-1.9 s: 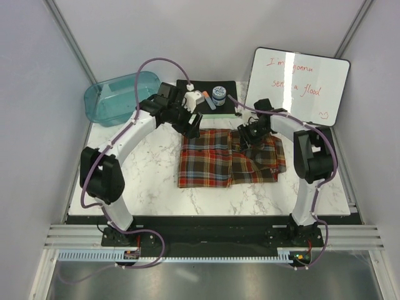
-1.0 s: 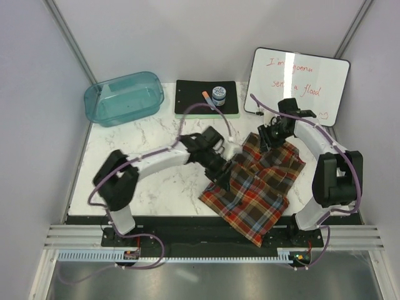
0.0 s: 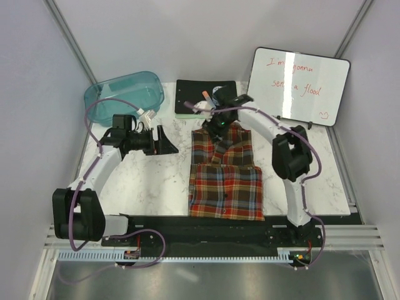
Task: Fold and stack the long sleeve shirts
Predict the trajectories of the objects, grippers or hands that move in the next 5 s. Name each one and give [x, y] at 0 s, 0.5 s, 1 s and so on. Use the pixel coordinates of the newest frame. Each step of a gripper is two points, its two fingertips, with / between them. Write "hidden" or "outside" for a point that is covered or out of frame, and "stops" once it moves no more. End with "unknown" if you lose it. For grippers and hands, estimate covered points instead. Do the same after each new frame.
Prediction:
robot's left gripper: [168, 152]/[178, 151] [192, 169]/[200, 171] [196, 172]/[205, 173] [200, 172]/[204, 173] [200, 172]/[200, 172] [192, 174]/[192, 174] [191, 167]/[192, 167] [187, 182]/[192, 181] [191, 187]/[195, 187] [190, 188]/[195, 187] [188, 186]/[188, 186]
robot's right gripper: [213, 142]/[216, 136] [260, 168]/[268, 167] [254, 169]/[261, 172] [250, 170]/[254, 171] [243, 170]/[243, 170] [243, 165]/[243, 165] [243, 165]/[244, 165] [246, 163]/[252, 161] [240, 148]/[246, 146] [229, 154]/[234, 151] [229, 154]/[234, 152]

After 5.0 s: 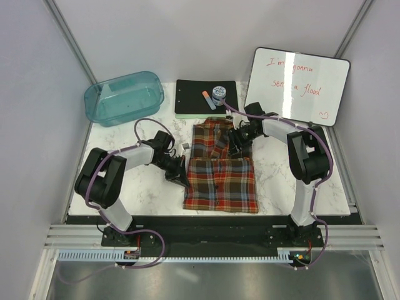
robot's left gripper: [189, 186]/[189, 186] [187, 183]/[188, 183] [184, 162]/[194, 169] [202, 194]/[207, 201] [209, 198]/[217, 197] [199, 198]/[206, 194] [209, 167]/[213, 167] [199, 166]/[204, 160] [199, 156]/[207, 175] [207, 189]/[205, 204] [214, 197]/[212, 209]
robot's right gripper: [229, 155]/[234, 152] [226, 149]/[231, 146] [232, 125]/[244, 114] [224, 186]/[230, 185] [217, 193]/[224, 196] [224, 198]/[233, 207] [221, 159]/[227, 165] [227, 160]/[231, 167] [217, 150]/[225, 148] [212, 161]/[219, 157] [215, 162]/[219, 160]

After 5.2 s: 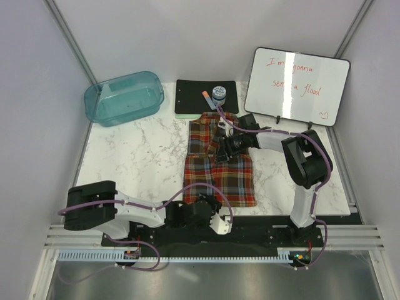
red plaid long sleeve shirt: [219, 161] [217, 162] [218, 186] [218, 188] [218, 180] [214, 177] [212, 191] [212, 194] [212, 192] [211, 184] [210, 175]
robot's left gripper: [214, 197]/[212, 208] [214, 201]/[214, 201] [210, 222]/[210, 222] [213, 202]/[213, 202] [215, 158]/[215, 158] [214, 152]/[214, 152] [209, 173]/[209, 174] [210, 169]/[210, 170] [209, 163]/[208, 172] [207, 162]/[207, 162] [200, 147]/[202, 153]
robot's right gripper: [215, 162]/[219, 160] [214, 164]/[217, 161] [210, 144]/[215, 141] [211, 150]/[214, 147] [213, 155]/[214, 154] [214, 155]/[215, 154] [214, 158]/[215, 156] [212, 158]/[212, 158] [214, 164]/[214, 164] [215, 165]/[215, 164] [239, 126]/[243, 124]

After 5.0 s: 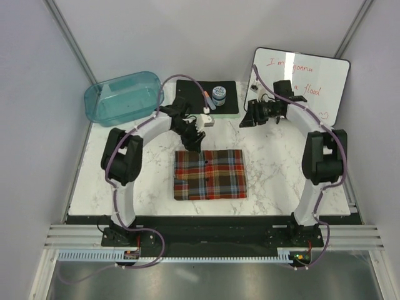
red plaid long sleeve shirt: [210, 174] [211, 172] [212, 167] [213, 168] [226, 168] [236, 166] [238, 165] [236, 164] [202, 141] [182, 142] [200, 161]
robot's left gripper: [198, 144]/[200, 151] [191, 159]/[195, 161] [183, 180]/[187, 178] [170, 158]/[178, 152] [170, 170]/[177, 163] [199, 171]/[207, 165] [212, 166]/[218, 161] [214, 163]/[217, 160] [192, 145]/[192, 145] [185, 127]/[185, 127] [220, 168]/[222, 171]
robot's right gripper: [239, 126]/[243, 125] [221, 152]/[224, 151] [201, 141]/[205, 139] [204, 154]/[208, 151] [234, 177]/[236, 172] [232, 160]/[236, 157] [230, 159]/[235, 156] [229, 158]/[233, 156] [227, 152]/[234, 148] [240, 151]/[248, 150] [247, 162]/[255, 166]

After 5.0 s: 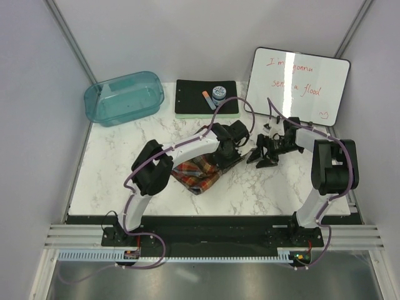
red plaid long sleeve shirt: [203, 163] [207, 164] [207, 164] [207, 164] [208, 167] [212, 174] stops
robot's left gripper: [222, 168]/[226, 173] [194, 144]/[201, 149] [196, 152]/[200, 155] [202, 148]/[209, 152] [211, 157]/[211, 157] [216, 164]/[216, 164] [214, 172]/[220, 173] [197, 147]/[203, 152] [194, 155]/[197, 157] [188, 155]/[193, 160] [184, 163]/[190, 168]
robot's right gripper: [247, 162]/[255, 166] [238, 161]/[246, 165] [234, 160]/[239, 161] [235, 160]/[240, 161] [236, 160]/[237, 160] [236, 161]/[236, 161] [213, 152]/[214, 152] [236, 142]/[240, 139] [239, 170]/[242, 169] [239, 149]/[242, 146] [241, 156]/[244, 152]

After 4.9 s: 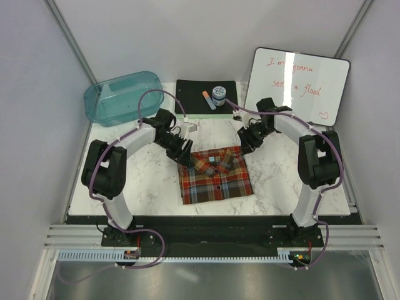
red plaid long sleeve shirt: [214, 176] [214, 176] [214, 175] [215, 173] [213, 166] [213, 166] [213, 166] [240, 164] [291, 161] [308, 164] [308, 164]
robot's left gripper: [185, 163]/[191, 167] [182, 166]/[188, 170] [183, 168]/[185, 169] [180, 162]/[180, 162] [179, 158]/[179, 158] [159, 133]/[173, 138] [153, 138]/[169, 143] [150, 138]/[167, 143] [151, 137]/[167, 142] [150, 137]/[167, 143] [151, 130]/[167, 136]
robot's right gripper: [241, 154]/[245, 150] [240, 158]/[242, 154] [240, 157]/[240, 157] [243, 152]/[243, 152] [242, 150]/[242, 150] [234, 140]/[248, 131] [205, 175]/[219, 163] [233, 161]/[248, 153] [287, 171]/[302, 163] [306, 175]/[319, 164] [310, 146]/[326, 137]

